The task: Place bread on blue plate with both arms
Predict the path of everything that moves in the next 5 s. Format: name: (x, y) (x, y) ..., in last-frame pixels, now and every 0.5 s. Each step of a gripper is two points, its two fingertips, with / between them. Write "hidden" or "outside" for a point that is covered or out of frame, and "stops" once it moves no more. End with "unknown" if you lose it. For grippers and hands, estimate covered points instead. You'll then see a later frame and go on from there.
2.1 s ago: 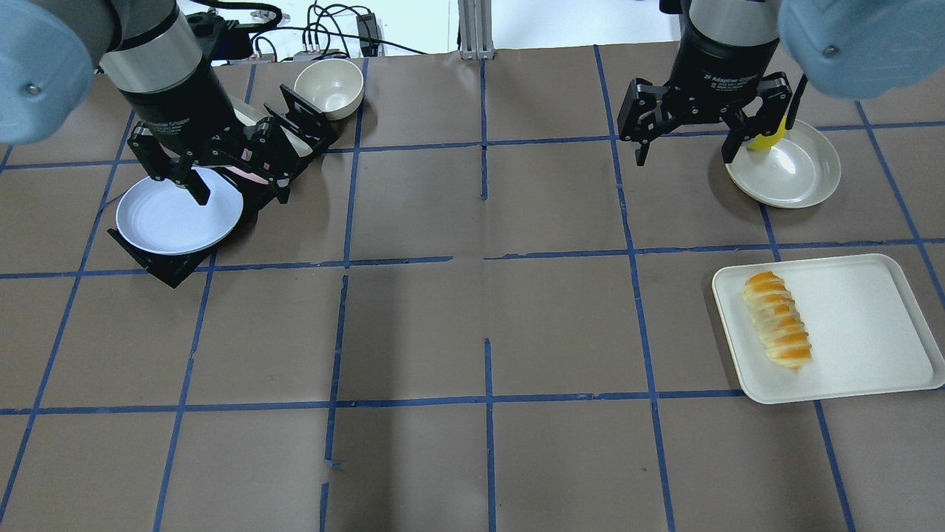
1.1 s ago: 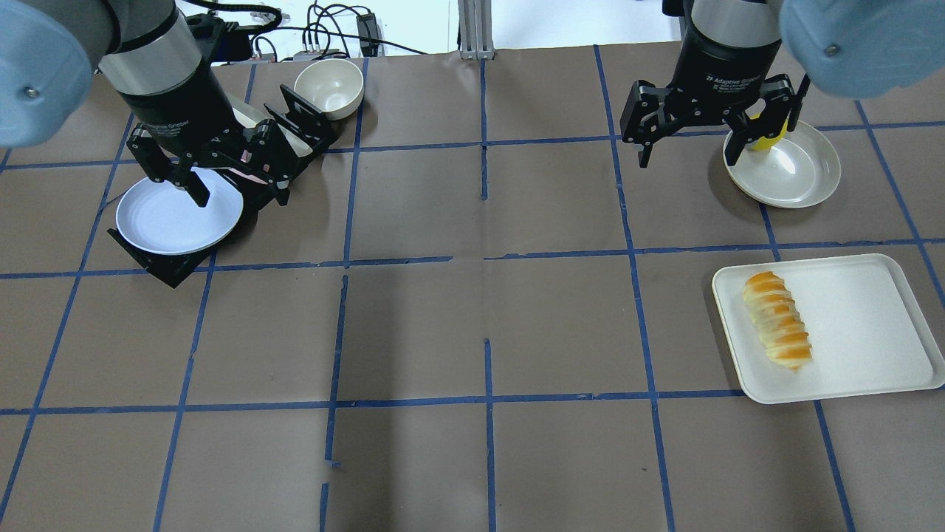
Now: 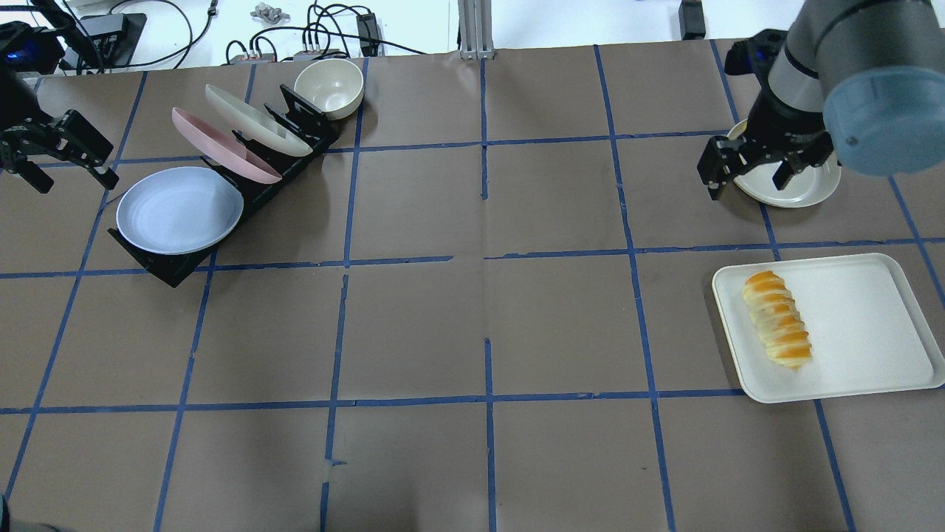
blue plate: (179, 211) (179, 211) (179, 211) (179, 211) (177, 210) (160, 200) (150, 194) (235, 188) (371, 201) (418, 214) (447, 227)
striped bread loaf: (778, 319) (778, 319) (778, 319) (778, 319) (780, 319) (782, 318) (790, 302) (811, 219) (754, 140) (721, 106) (697, 94)
robot's left gripper: (41, 189)/(95, 186) (78, 193)/(114, 187) (118, 196)/(147, 189) (131, 203)/(148, 198) (138, 200)/(140, 199) (113, 190)/(115, 190) (94, 178)/(97, 177) (192, 176)/(195, 175) (313, 183)/(316, 183) (375, 199)/(378, 200) (411, 206)/(414, 206)
robot's right gripper: (733, 222)/(790, 213) (759, 304)/(808, 296) (753, 331)/(801, 323) (763, 332)/(811, 324) (766, 332)/(814, 324) (768, 331)/(806, 325) (800, 299)/(811, 297) (806, 228)/(818, 226) (755, 154)/(764, 152) (690, 98)/(700, 97) (676, 95)/(685, 93)

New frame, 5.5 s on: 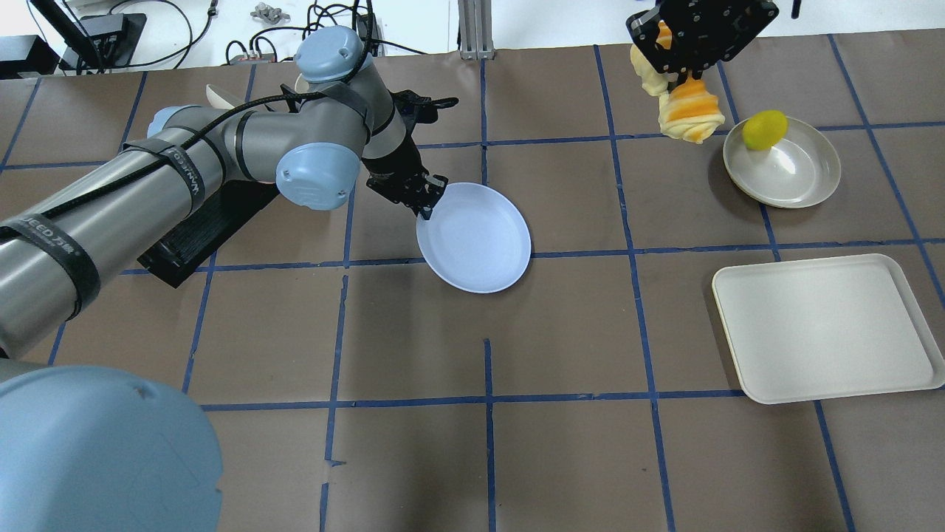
striped bread loaf: (675, 84) (673, 87) (673, 87) (626, 105) (481, 163) (481, 185) (481, 207) (481, 229) (487, 230) stops
robot's left gripper: (424, 213)/(427, 214) (400, 200)/(425, 203) (272, 169)/(329, 174) (208, 181)/(276, 183) (213, 178)/(282, 179) (202, 175)/(274, 178) (189, 186)/(263, 189) (193, 183)/(267, 184) (198, 187)/(273, 185) stops
robot's right gripper: (676, 96)/(685, 95) (674, 101)/(683, 100) (674, 101)/(682, 100) (597, 117)/(605, 116) (485, 164)/(491, 163) (472, 198)/(478, 197) (479, 226)/(485, 225) (478, 233)/(487, 231) (460, 235)/(503, 228) (468, 194)/(525, 185) (527, 86)/(597, 76)

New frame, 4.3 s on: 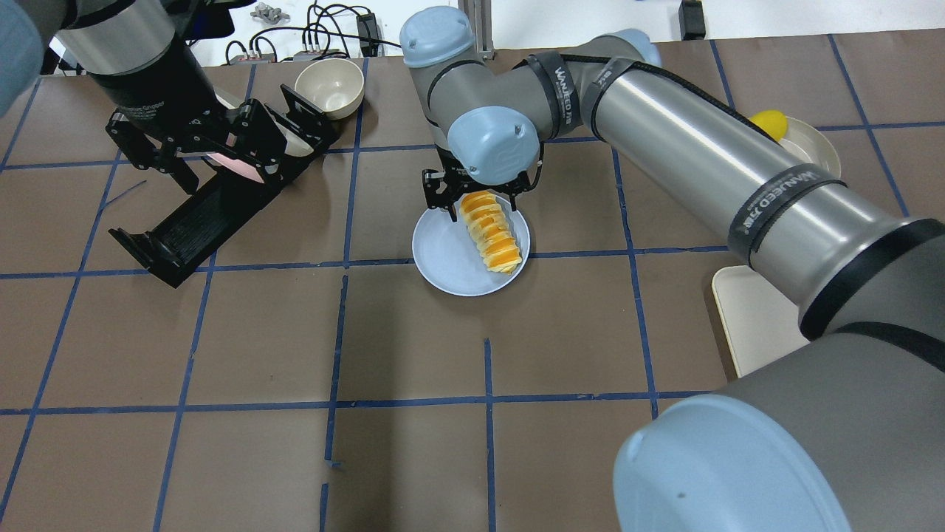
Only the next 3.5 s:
robot's right gripper: (459, 216)/(513, 207) (507, 125)/(573, 115) (554, 25)/(625, 16) (620, 4)/outside (636, 63)/(697, 56) (666, 157)/(737, 152) (673, 165)/(751, 161) (660, 167)/(738, 158)

